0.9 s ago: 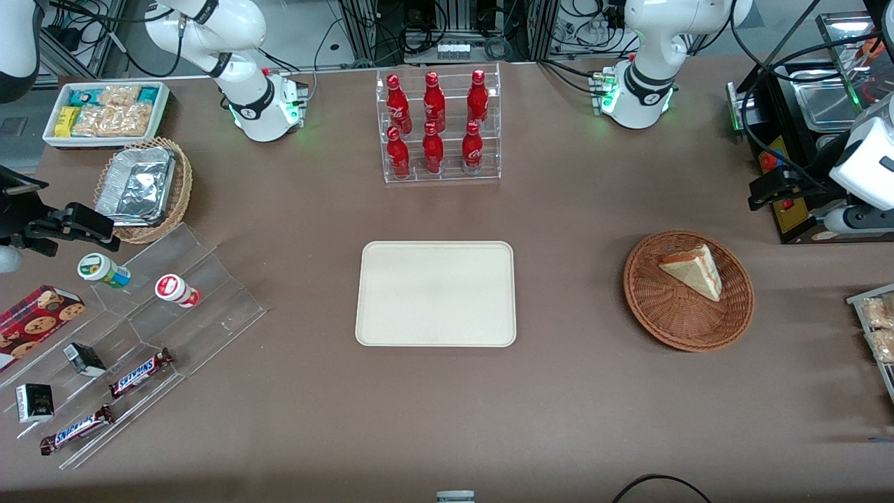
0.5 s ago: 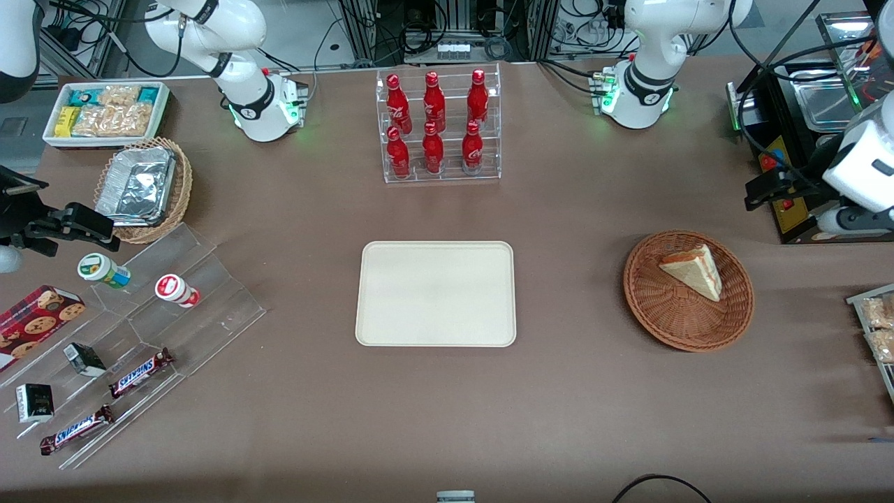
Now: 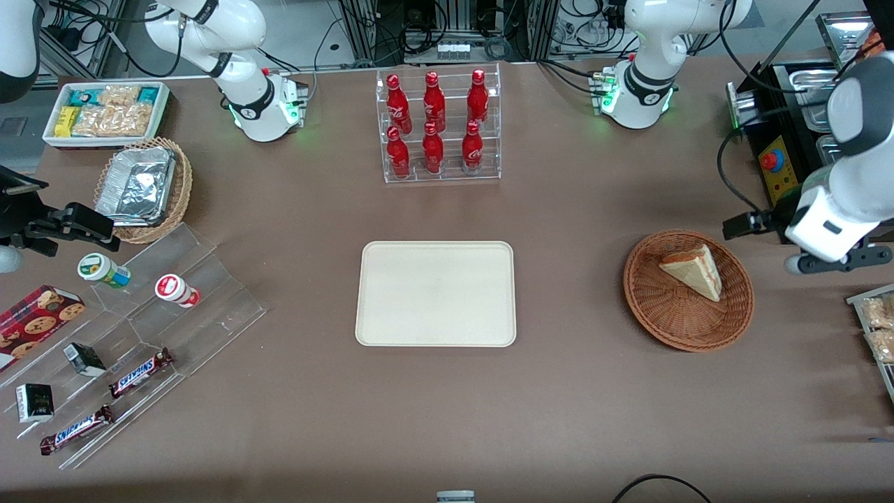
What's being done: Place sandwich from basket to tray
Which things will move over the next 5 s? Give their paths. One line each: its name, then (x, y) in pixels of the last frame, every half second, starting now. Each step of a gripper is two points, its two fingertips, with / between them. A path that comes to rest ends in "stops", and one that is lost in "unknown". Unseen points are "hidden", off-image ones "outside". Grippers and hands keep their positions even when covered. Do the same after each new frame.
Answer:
triangular sandwich: (694, 271) (694, 271) (694, 271) (694, 271) (693, 270) (665, 273) (589, 284) (520, 285) (482, 282) (477, 280) (475, 279)
gripper: (728, 234)/(777, 227) (721, 260)/(760, 245) (701, 271)/(728, 248) (691, 281)/(711, 255) (689, 273)/(699, 261) (655, 268)/(665, 261) (583, 271)/(595, 267) (508, 275)/(521, 274) (475, 273)/(488, 274) (466, 270)/(485, 271) (485, 267)/(525, 266)

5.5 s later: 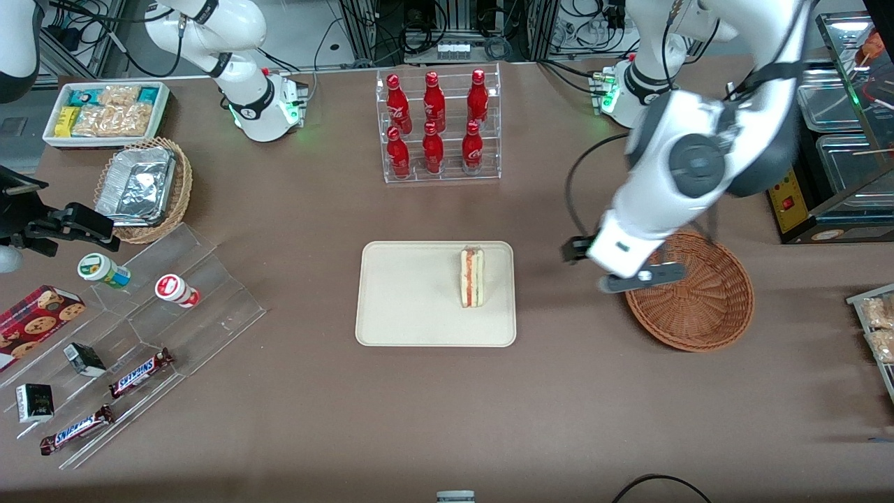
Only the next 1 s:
gripper: (577, 260)/(622, 252) (718, 237)/(766, 227) (750, 215)/(800, 204)

